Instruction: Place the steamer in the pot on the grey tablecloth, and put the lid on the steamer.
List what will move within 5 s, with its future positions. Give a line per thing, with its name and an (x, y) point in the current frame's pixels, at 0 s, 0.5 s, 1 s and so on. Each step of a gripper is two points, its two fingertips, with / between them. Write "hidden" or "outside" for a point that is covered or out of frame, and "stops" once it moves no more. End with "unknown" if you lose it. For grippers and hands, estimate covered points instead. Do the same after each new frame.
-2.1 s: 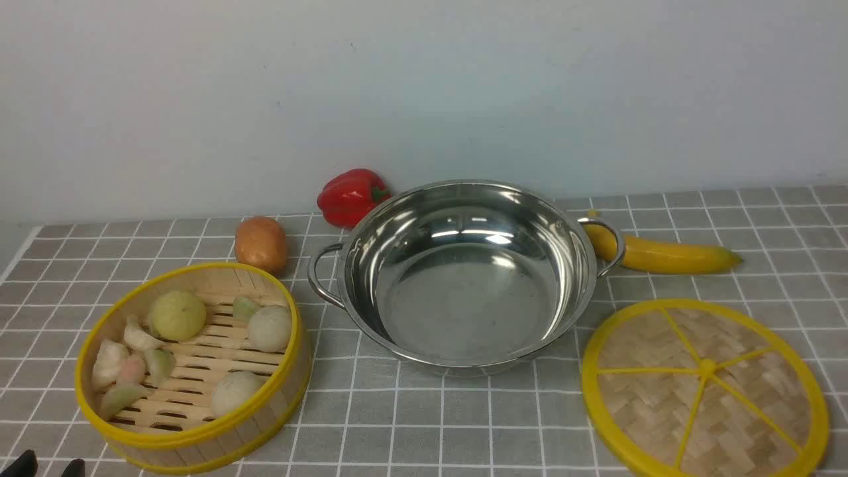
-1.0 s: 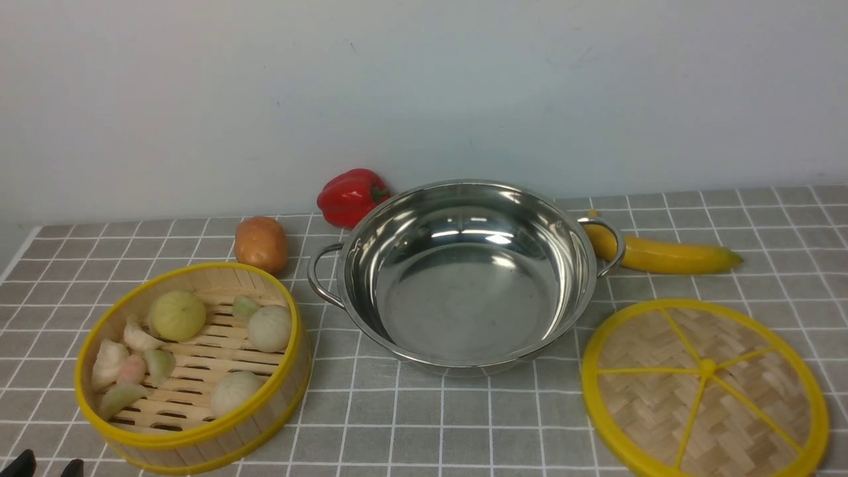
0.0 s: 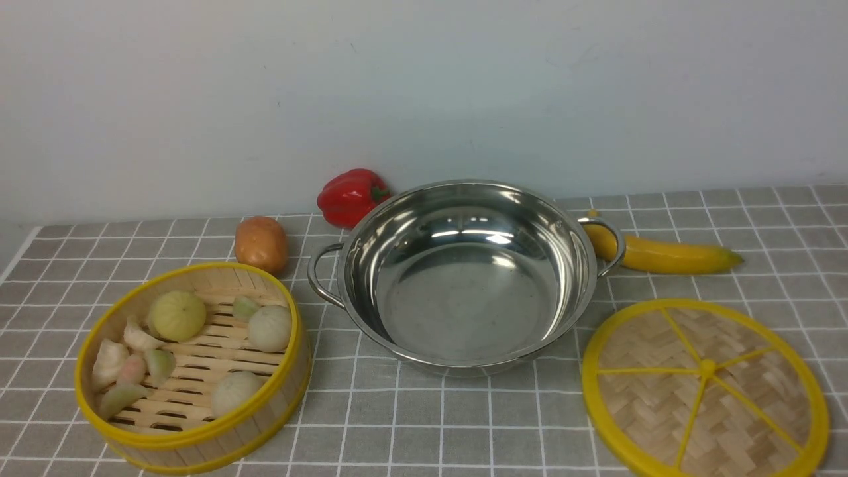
yellow-rimmed bamboo steamer with dumplings: (193, 367) (193, 367) (193, 367) (193, 367) (193, 367) (193, 367) (193, 367) (171, 381) (156, 353) (184, 230) (324, 249)
robot's left gripper: outside outside (98, 252)/(132, 250) (2, 325)/(34, 311) (23, 384)/(53, 369) (55, 403)/(82, 387) (69, 406)/(96, 392) (58, 411)/(66, 407) (32, 382)/(40, 379) (84, 192)/(92, 191) (351, 187)/(357, 188)

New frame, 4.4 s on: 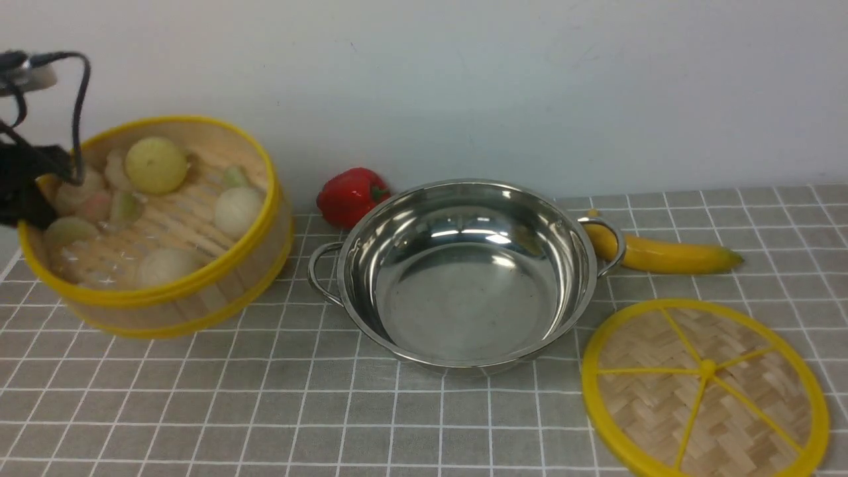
yellow-rimmed bamboo steamer with dumplings: (156, 227) (296, 245) (436, 264) (465, 269) stops
yellow-rimmed woven bamboo lid: (705, 390) (705, 390) (705, 390) (705, 390) (705, 390) (705, 390) (705, 390) (705, 390) (705, 390) (703, 391) (720, 354)
robot's left gripper: (39, 222)/(47, 221) (338, 177)/(344, 178) (374, 223)/(380, 224) (383, 234)/(389, 235) (373, 220)/(399, 226) (309, 100)/(318, 103) (239, 32)/(239, 32) (168, 227)/(168, 227) (149, 299)/(149, 299) (151, 305)/(151, 305) (155, 320)/(155, 320)
robot's right gripper: outside outside outside outside outside (789, 326)/(816, 330) (710, 271)/(736, 269) (719, 330)/(747, 324) (690, 355)/(717, 351) (692, 376)/(717, 371) (734, 372)/(752, 369)

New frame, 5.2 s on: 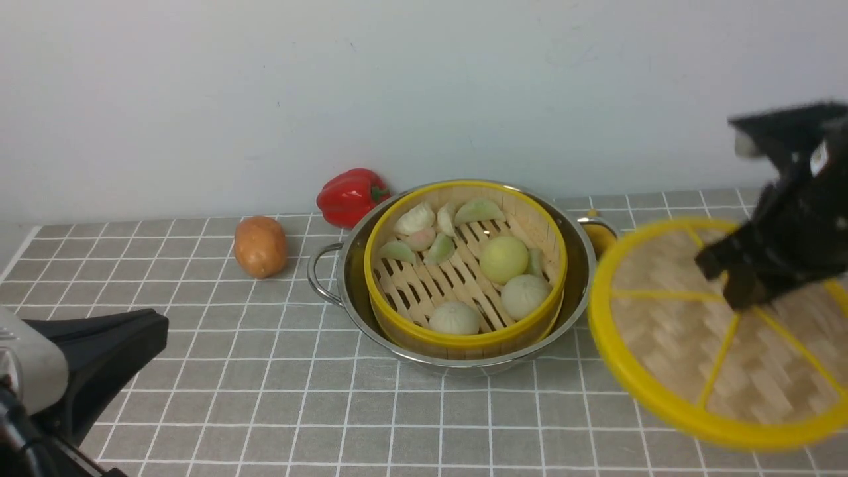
yellow-rimmed woven bamboo lid: (730, 333) (569, 259) (478, 234) (470, 257) (467, 263) (465, 260) (465, 258) (466, 255) stops
robot's left gripper: (158, 327)/(158, 327) (123, 353)/(123, 353) (76, 377)/(77, 377) stops
robot's right gripper: (739, 307)/(758, 304) (510, 173)/(526, 168) (482, 206)/(497, 202) (469, 238)/(482, 234) (461, 242)/(474, 236) (460, 235)/(472, 228) (458, 231)/(471, 225) (460, 231)/(473, 225) (461, 210)/(473, 203) (453, 222)/(466, 216) (455, 229)/(467, 224)

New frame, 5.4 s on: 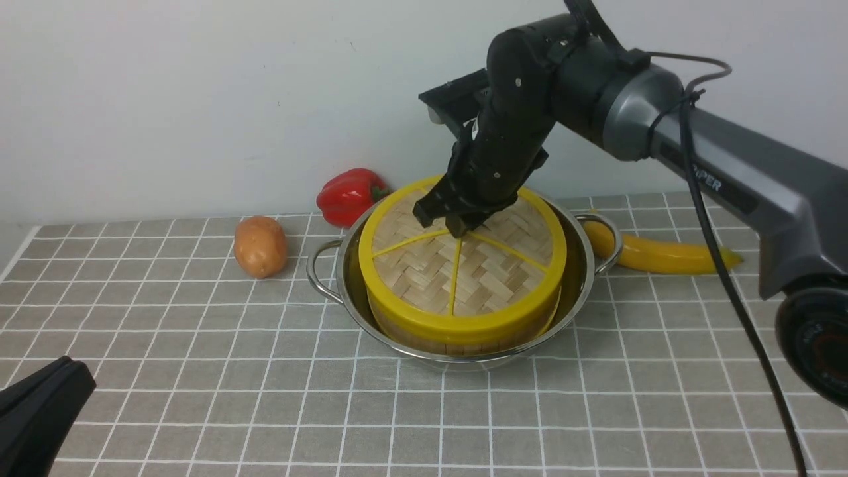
robot's left gripper: (75, 376)/(78, 377) (75, 375)/(79, 377) (43, 348)/(49, 351) (14, 328)/(28, 333) (12, 327)/(30, 334) (10, 327)/(32, 335) (7, 326)/(35, 336) (5, 325)/(38, 337) outside outside (8, 424)/(50, 430)
robot's right gripper: (454, 229)/(467, 224) (441, 182)/(478, 166) outside (769, 257)/(770, 257) (776, 242)/(777, 242) outside outside outside outside stops

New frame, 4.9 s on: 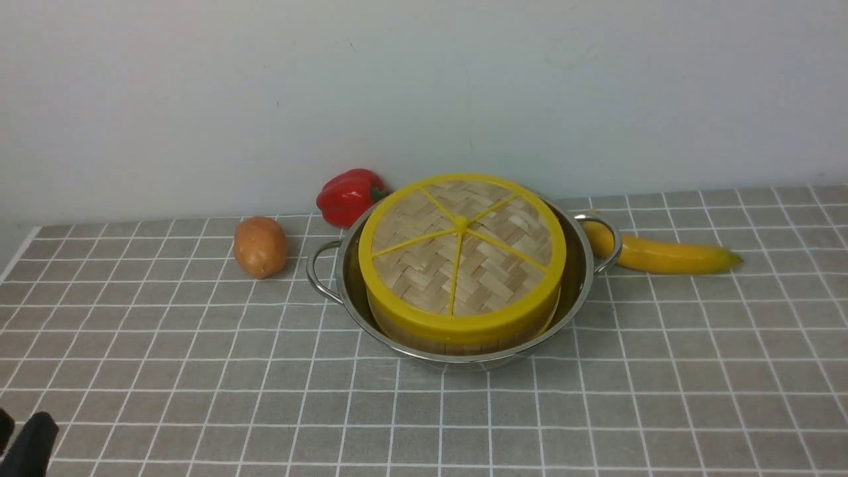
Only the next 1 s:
robot's left gripper: (2, 420)/(42, 426) (28, 439)/(71, 445) (33, 442)/(76, 448)

